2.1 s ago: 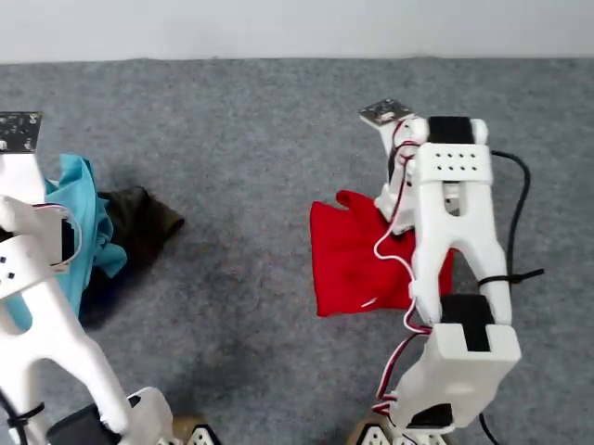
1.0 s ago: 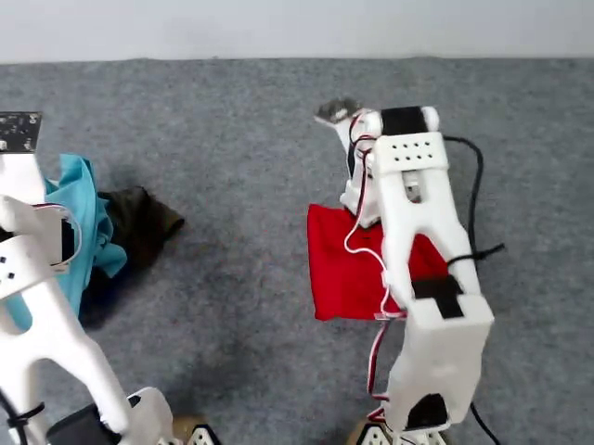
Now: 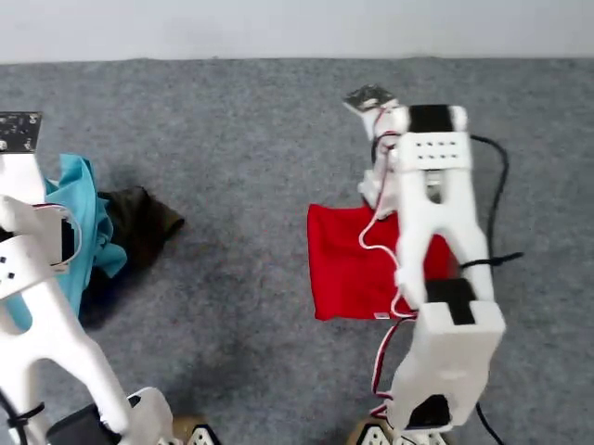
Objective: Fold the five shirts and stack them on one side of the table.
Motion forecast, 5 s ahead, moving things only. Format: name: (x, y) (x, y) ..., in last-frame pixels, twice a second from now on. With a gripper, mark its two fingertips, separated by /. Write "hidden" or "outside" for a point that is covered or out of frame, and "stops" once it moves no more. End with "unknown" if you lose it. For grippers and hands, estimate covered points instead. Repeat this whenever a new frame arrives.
red shirt: (381, 261) (381, 262) (382, 263) (383, 264) (384, 260) (386, 255) (387, 255) (387, 255) (391, 260) (398, 267) (400, 268)
left gripper: (48, 245)/(61, 241) (48, 245)/(61, 241) (48, 245)/(61, 241) (48, 245)/(61, 241) (48, 245)/(61, 241) (48, 245)/(61, 241) (48, 245)/(61, 241) (48, 245)/(61, 241) (48, 245)/(61, 241) (50, 244)/(63, 240) (59, 237)/(72, 235)
right gripper: (383, 215)/(394, 210) (374, 224)/(384, 218) (376, 229)/(386, 223) (402, 226)/(413, 220) (433, 219)/(443, 215) (443, 221)/(454, 217) (445, 232)/(455, 228) (447, 243)/(457, 239) (430, 261)/(440, 257) (403, 276)/(413, 271) (386, 266)/(396, 260)

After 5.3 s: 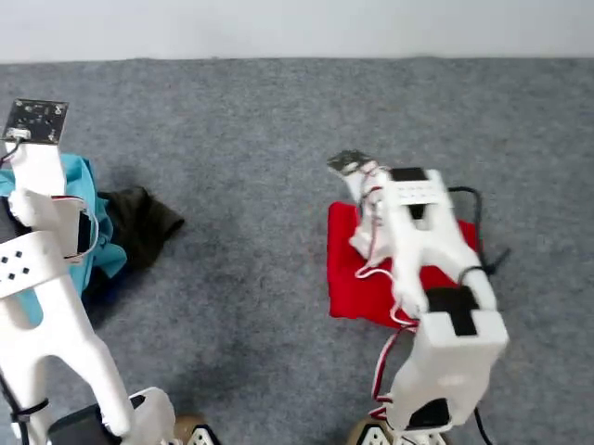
red shirt: (401, 269) (392, 262) (384, 256) (381, 253) (381, 253) (391, 255) (414, 257) (461, 251) (428, 229) stops
right gripper: (376, 260)/(386, 253) (364, 237)/(374, 231) (352, 215)/(362, 208) (366, 211)/(376, 206) (397, 219)/(408, 216) (410, 233)/(420, 230) (434, 241)/(444, 238) (479, 224)/(488, 219) (424, 183)/(433, 176) (409, 199)/(420, 195) (410, 220)/(422, 217)

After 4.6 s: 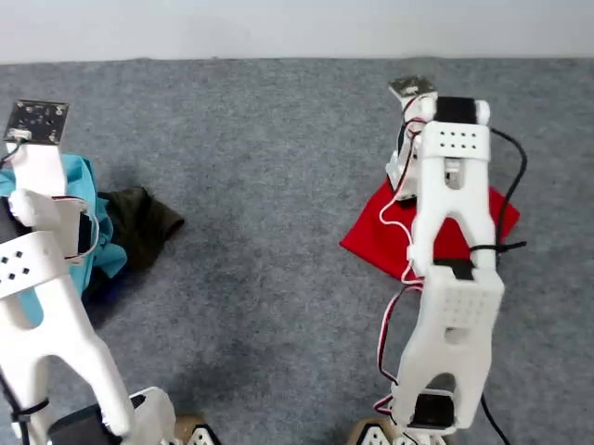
red shirt: (428, 227) (428, 227) (427, 225) (423, 227) (421, 229) (421, 229) (421, 229) (422, 228) (451, 238) (509, 252) (548, 262)
right gripper: (406, 205)/(417, 201) (411, 223)/(423, 221) (377, 240)/(389, 237) (358, 245)/(370, 241) (397, 234)/(409, 232) (437, 231)/(449, 232) (444, 245)/(456, 248) (444, 250)/(456, 252) (487, 256)/(498, 258) (550, 264)/(557, 267) (580, 257)/(587, 259)

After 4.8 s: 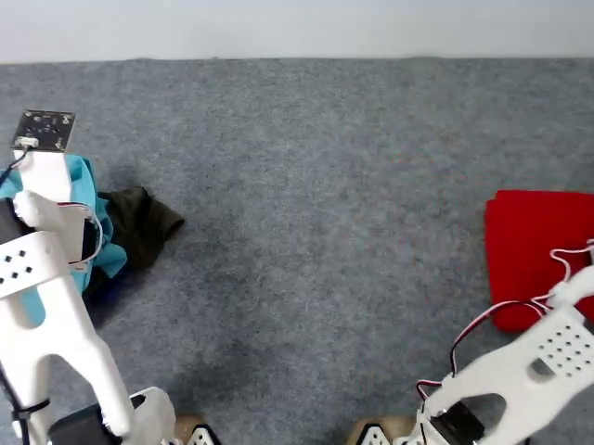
teal shirt: (54, 241) (54, 241) (54, 241) (54, 241) (54, 241) (54, 241) (54, 241) (54, 241) (53, 238) (51, 232) (82, 202)
left gripper: (71, 242)/(84, 240) (71, 242)/(84, 240) (71, 242)/(84, 240) (71, 242)/(84, 240) (71, 242)/(84, 240) (71, 242)/(84, 240) (77, 241)/(91, 239) (65, 245)/(91, 246) (29, 246)/(63, 246) (20, 222)/(32, 221) (74, 167)/(85, 170)
right gripper: (589, 269)/(592, 273) (566, 238)/(577, 239) (502, 233)/(513, 233) (519, 236)/(530, 237) (542, 236)/(553, 237) (532, 231)/(543, 231) (494, 228)/(505, 228) (462, 251)/(473, 250) (459, 275)/(470, 273) (459, 296)/(470, 293) (459, 297)/(470, 294)

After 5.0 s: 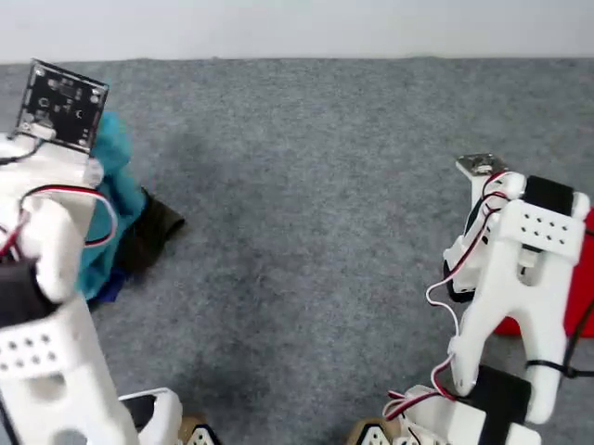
teal shirt: (82, 202) (290, 176) (316, 243) (329, 260) (332, 263) (332, 263) (332, 264) (326, 243) (312, 201) (312, 198) (339, 241)
left gripper: (74, 167)/(85, 170) (260, 162)/(267, 170) (332, 193)/(351, 200) (255, 165)/(291, 172) (185, 183)/(215, 189) (123, 208)/(142, 213) (86, 219)/(102, 220) (53, 233)/(67, 231) (47, 240)/(61, 238) (52, 244)/(66, 241) (58, 242)/(71, 240)
right gripper: (459, 297)/(470, 294) (459, 297)/(470, 294) (448, 322)/(459, 318) (463, 295)/(475, 292) (416, 293)/(431, 287) (358, 297)/(374, 286) (313, 297)/(326, 281) (302, 224)/(311, 216) (303, 138)/(313, 129) (324, 135)/(334, 125) (379, 184)/(388, 176)

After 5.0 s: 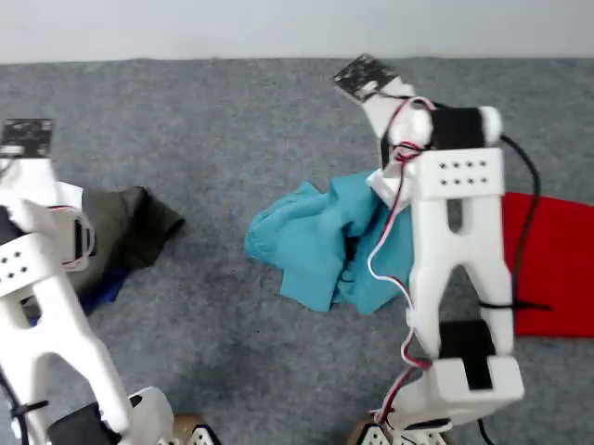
teal shirt: (339, 241) (336, 252) (336, 254) (337, 255) (319, 236) (297, 213) (258, 224) (229, 258) (214, 261) (210, 260) (209, 260)
left gripper: (58, 242)/(71, 240) (182, 213)/(197, 218) (251, 224)/(278, 234) (288, 230)/(298, 237) (241, 195)/(251, 199) (173, 148)/(186, 151) (115, 164)/(127, 168) (101, 202)/(113, 206) (63, 231)/(75, 232) (41, 255)/(56, 254) (37, 260)/(52, 259)
right gripper: (379, 184)/(388, 176) (373, 212)/(382, 205) (373, 212)/(382, 205) (373, 212)/(382, 205) (366, 201)/(375, 193) (357, 186)/(367, 179) (325, 194)/(336, 184) (278, 235)/(291, 217) (225, 274)/(231, 252) (192, 299)/(193, 270) (181, 309)/(186, 283)

